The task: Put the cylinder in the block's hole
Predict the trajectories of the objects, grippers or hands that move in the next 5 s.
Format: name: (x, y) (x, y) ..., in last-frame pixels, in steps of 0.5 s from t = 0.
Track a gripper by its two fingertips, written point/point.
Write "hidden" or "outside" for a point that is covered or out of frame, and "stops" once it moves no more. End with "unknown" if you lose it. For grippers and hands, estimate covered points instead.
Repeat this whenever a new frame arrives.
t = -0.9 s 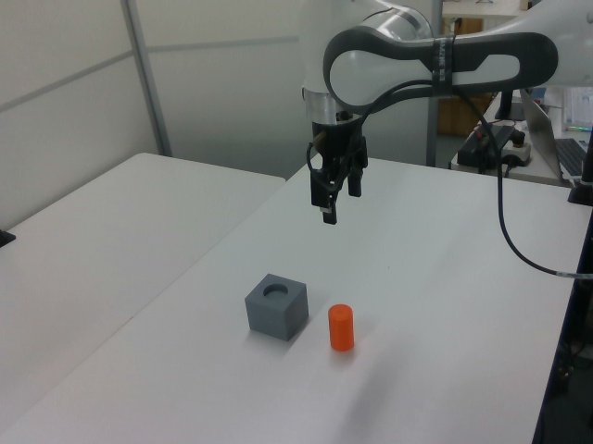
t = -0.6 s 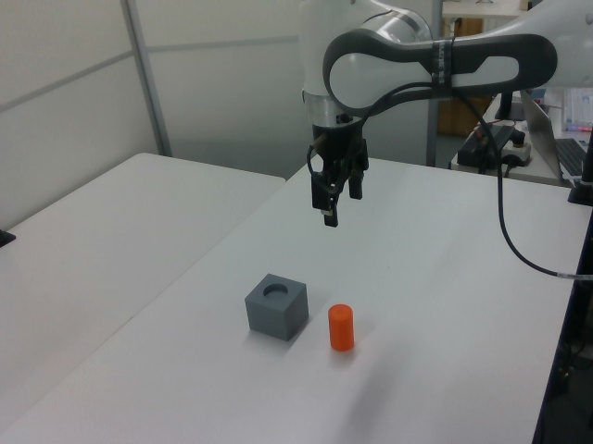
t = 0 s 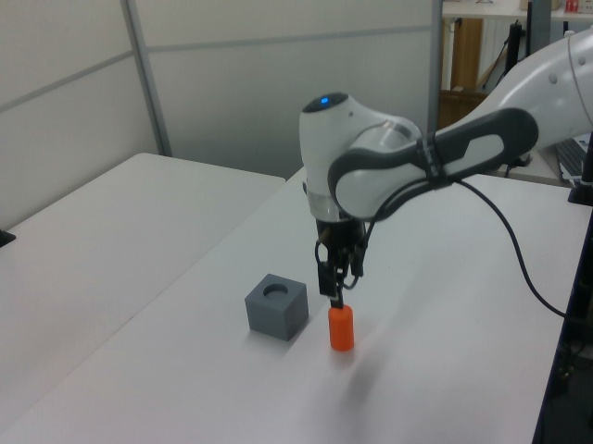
orange cylinder: (341, 327) (341, 327) (338, 333) (323, 284) (301, 258) (278, 265) (274, 275) (274, 279) stops
robot gripper: (337, 306)/(357, 275) (332, 333)/(352, 302) (335, 338)/(347, 318) (320, 288)/(333, 271) (297, 261)/(311, 245) (273, 268)/(288, 253) (270, 277)/(284, 262) (270, 282)/(285, 266) (267, 273)/(289, 249) (285, 238)/(310, 212) (325, 225)/(351, 200)

